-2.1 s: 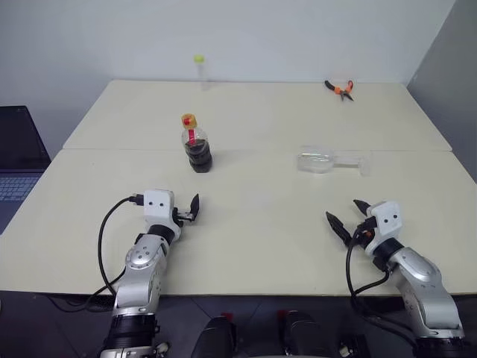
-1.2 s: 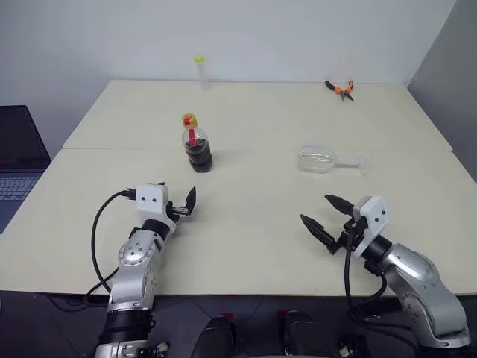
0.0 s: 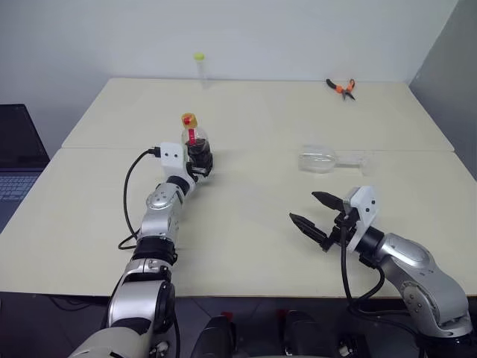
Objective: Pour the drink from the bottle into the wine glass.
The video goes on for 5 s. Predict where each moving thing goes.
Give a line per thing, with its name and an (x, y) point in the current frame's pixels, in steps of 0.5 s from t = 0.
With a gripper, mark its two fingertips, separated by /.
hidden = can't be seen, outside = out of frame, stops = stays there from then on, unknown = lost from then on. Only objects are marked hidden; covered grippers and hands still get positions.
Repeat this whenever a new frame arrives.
plastic bottle of dark drink: (197, 146) (197, 146) (206, 155) (249, 196) (270, 226) (267, 223) (267, 223) (268, 223) (268, 226) (271, 224) (272, 212)
orange bottle cap: (189, 120) (189, 120) (200, 128) (249, 170) (276, 201) (273, 201) (274, 200) (275, 202) (276, 206) (279, 204) (278, 190)
left gripper: (181, 150)/(212, 153) (185, 143)/(214, 146) (196, 150)/(218, 155) (246, 190)/(263, 204) (276, 217)/(283, 239) (273, 216)/(279, 238) (274, 215)/(280, 237) (274, 216)/(280, 237) (274, 217)/(280, 238) (277, 216)/(282, 237) (274, 204)/(282, 224)
right gripper: (289, 213)/(312, 192) (288, 210)/(311, 190) (290, 214)/(313, 193) (298, 228)/(321, 202) (287, 221)/(312, 195) (271, 211)/(294, 182) (264, 207)/(280, 187) (266, 203)/(274, 190) (270, 211)/(275, 194) (275, 215)/(281, 190) (262, 201)/(284, 176)

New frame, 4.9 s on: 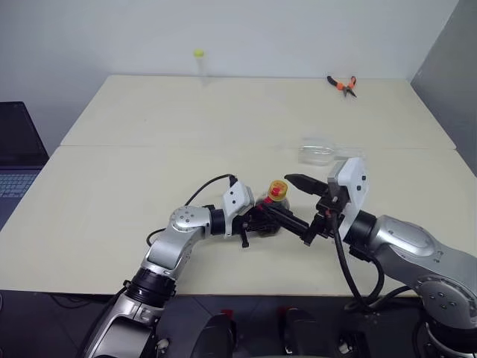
plastic bottle of dark drink: (272, 212) (272, 214) (271, 219) (272, 230) (274, 222) (275, 220) (272, 218) stops
orange bottle cap: (278, 189) (279, 192) (278, 198) (280, 209) (282, 199) (281, 195) (277, 194) (278, 194) (278, 194) (277, 195) (284, 194)
left gripper: (274, 204)/(282, 225) (275, 204)/(284, 224) (278, 210)/(284, 230) (282, 222)/(286, 242) (281, 213)/(288, 233) (280, 210)/(288, 230) (277, 208)/(285, 227) stops
right gripper: (262, 204)/(284, 177) (266, 189)/(284, 175) (266, 198)/(275, 186) (271, 213)/(273, 195) (261, 198)/(279, 176) (267, 192)/(292, 171) (288, 209)/(310, 184) (266, 192)/(290, 166) (265, 197)/(288, 172) (264, 202)/(286, 177) (271, 202)/(289, 181)

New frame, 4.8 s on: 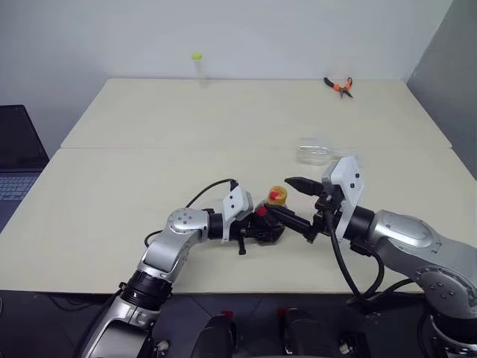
plastic bottle of dark drink: (272, 218) (271, 216) (271, 214) (266, 204) (252, 187) (210, 163) (183, 155) stops
orange bottle cap: (277, 195) (293, 194) (309, 192) (346, 211) (355, 223) hidden hidden hidden hidden hidden (355, 223)
left gripper: (277, 208)/(285, 228) (275, 206)/(284, 226) (274, 204)/(283, 223) (266, 196)/(279, 213) (248, 180)/(264, 194) (202, 159)/(222, 166) (171, 156)/(198, 160) (175, 179)/(204, 186) (193, 183)/(220, 196) (215, 167)/(240, 185) (234, 154)/(256, 177)
right gripper: (264, 204)/(284, 180) (281, 199)/(296, 182) (299, 193)/(308, 184) (327, 214)/(346, 204) (311, 223)/(336, 202) (270, 214)/(290, 181) (256, 216)/(274, 182) (268, 212)/(289, 181) (292, 196)/(313, 168) (317, 175)/(333, 148) (337, 157)/(348, 131)

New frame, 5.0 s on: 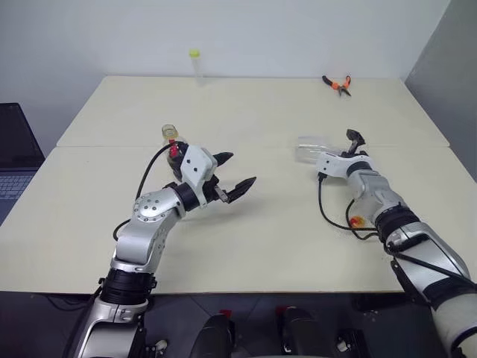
plastic bottle of dark drink: (180, 154) (180, 154) (180, 154) (180, 154) (180, 154) (180, 154) (180, 154) (180, 154) (180, 154) (181, 152) (215, 130)
clear wine glass: (329, 157) (333, 135) (320, 135) (282, 156) (259, 161) (262, 161) (267, 162) stops
left gripper: (234, 154)/(256, 177) (228, 152)/(252, 174) (217, 159)/(240, 181) (205, 169)/(224, 196) (203, 167)/(222, 194) (202, 166)/(222, 192) (180, 172)/(207, 190) (163, 170)/(194, 180) (165, 157)/(196, 163) (170, 150)/(195, 154) (205, 128)/(226, 136)
right gripper: (337, 157)/(348, 131) (342, 141)/(350, 127) (324, 148)/(331, 142) (277, 173)/(285, 171) (256, 178)/(264, 175) (250, 183)/(270, 173) (263, 212)/(285, 189) (267, 222)/(287, 192) (260, 215)/(280, 182) (261, 214)/(281, 180) (270, 195)/(295, 167)

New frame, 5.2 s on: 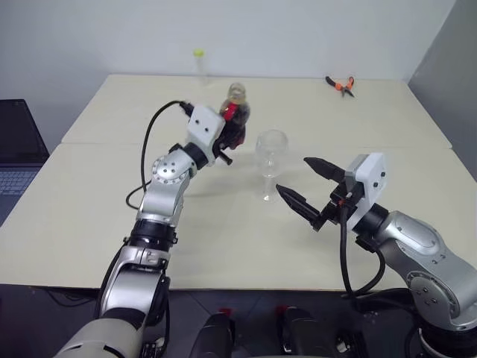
plastic bottle of dark drink: (234, 117) (248, 107) (240, 109) (241, 116) (241, 113) (241, 110) (242, 108) stops
left gripper: (225, 116)/(244, 126) (237, 105)/(253, 118) (229, 105)/(242, 119) (233, 108)/(240, 123) (239, 104)/(241, 119) (245, 100)/(242, 116) (249, 97)/(243, 113) (249, 98)/(243, 114) (250, 96)/(244, 112) stops
right gripper: (276, 185)/(303, 159) (271, 177)/(300, 152) (267, 167)/(297, 144) (270, 167)/(301, 145) (268, 168)/(297, 146) (265, 170)/(294, 147) (262, 172)/(291, 149) (261, 173)/(290, 150) (260, 175)/(289, 152) stops

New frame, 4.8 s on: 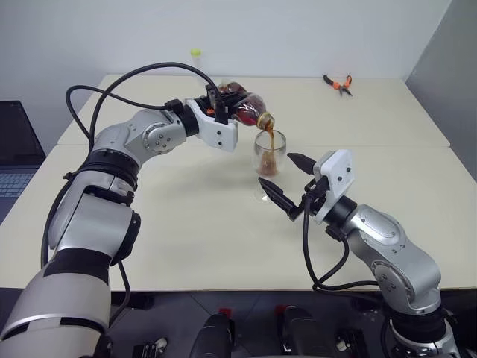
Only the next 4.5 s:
plastic bottle of dark drink: (244, 105) (244, 105) (244, 105) (243, 104) (244, 106) (245, 108) (233, 100) (194, 125) (166, 150) (162, 153)
left gripper: (250, 93)/(244, 110) (250, 94)/(244, 110) (250, 94)/(244, 110) (249, 93)/(243, 110) (250, 94)/(244, 111) (250, 96)/(245, 112) (228, 98)/(237, 112) (184, 127)/(204, 134) (155, 150)/(177, 154) (151, 152)/(174, 157)
right gripper: (258, 177)/(287, 154) (258, 177)/(287, 154) (258, 177)/(287, 154) (258, 177)/(287, 154) (258, 177)/(287, 154) (257, 175)/(287, 153) (255, 183)/(282, 156) (249, 191)/(274, 158) (240, 197)/(263, 162) (236, 201)/(258, 165)

